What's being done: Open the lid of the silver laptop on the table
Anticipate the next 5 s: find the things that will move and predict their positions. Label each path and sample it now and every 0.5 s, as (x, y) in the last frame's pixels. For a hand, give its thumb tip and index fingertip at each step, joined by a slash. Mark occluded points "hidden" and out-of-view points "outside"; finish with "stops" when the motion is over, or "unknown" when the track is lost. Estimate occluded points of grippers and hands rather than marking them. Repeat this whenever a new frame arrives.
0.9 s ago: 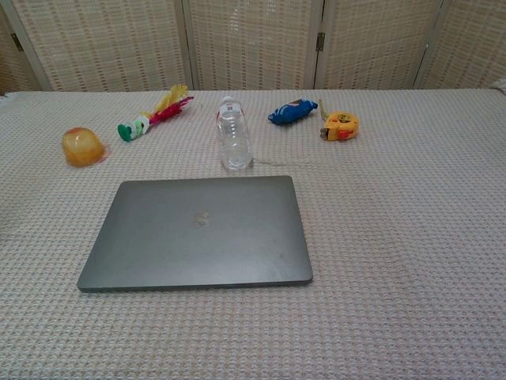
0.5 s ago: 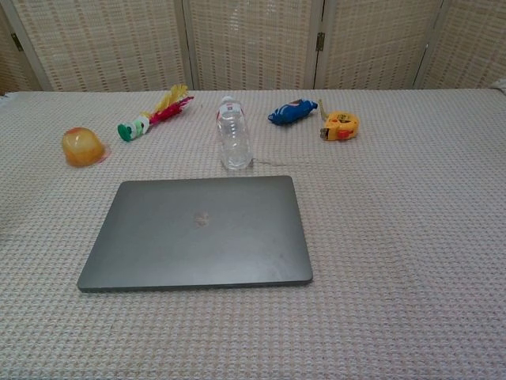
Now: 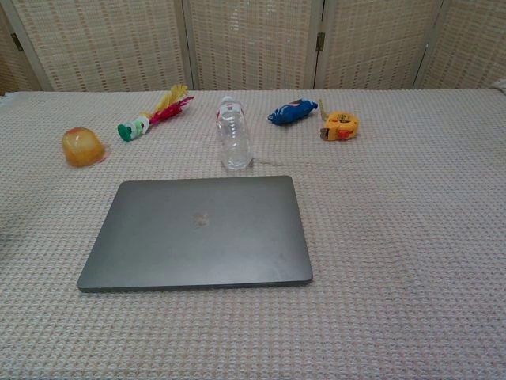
silver laptop: (200, 232) (200, 232) (200, 232) (200, 232) (199, 230) (202, 220) (204, 203) (207, 191) (212, 182) stops
clear plastic water bottle: (234, 135) (234, 135) (234, 135) (234, 135) (234, 135) (235, 134) (239, 129) (243, 125) stops
left robot hand: outside (53, 218)/(111, 122) (149, 264)/(217, 173) (192, 287)/(260, 200) (196, 293)/(258, 207) (194, 271)/(245, 202) (187, 219)/(223, 160) (193, 150)/(223, 104) (213, 134)/(243, 89) (222, 128)/(252, 85) (223, 129)/(252, 86)
right robot hand: outside outside outside outside outside outside outside outside (365, 246)/(301, 205) (338, 249)/(279, 213) (303, 256)/(252, 227)

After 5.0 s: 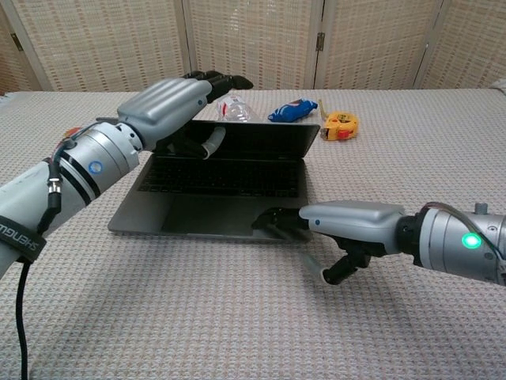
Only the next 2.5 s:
silver laptop: (214, 180) (217, 169) (219, 144) stops
left robot hand: (223, 129)/(252, 86) (210, 112)/(230, 55) (168, 66)/(173, 6) (132, 59)/(127, 6) (100, 80)/(100, 21) (3, 124)/(10, 51)
right robot hand: (303, 256)/(252, 227) (296, 259)/(247, 234) (295, 256)/(247, 231) (295, 256)/(247, 231) (325, 202)/(280, 169) (498, 139)/(450, 93)

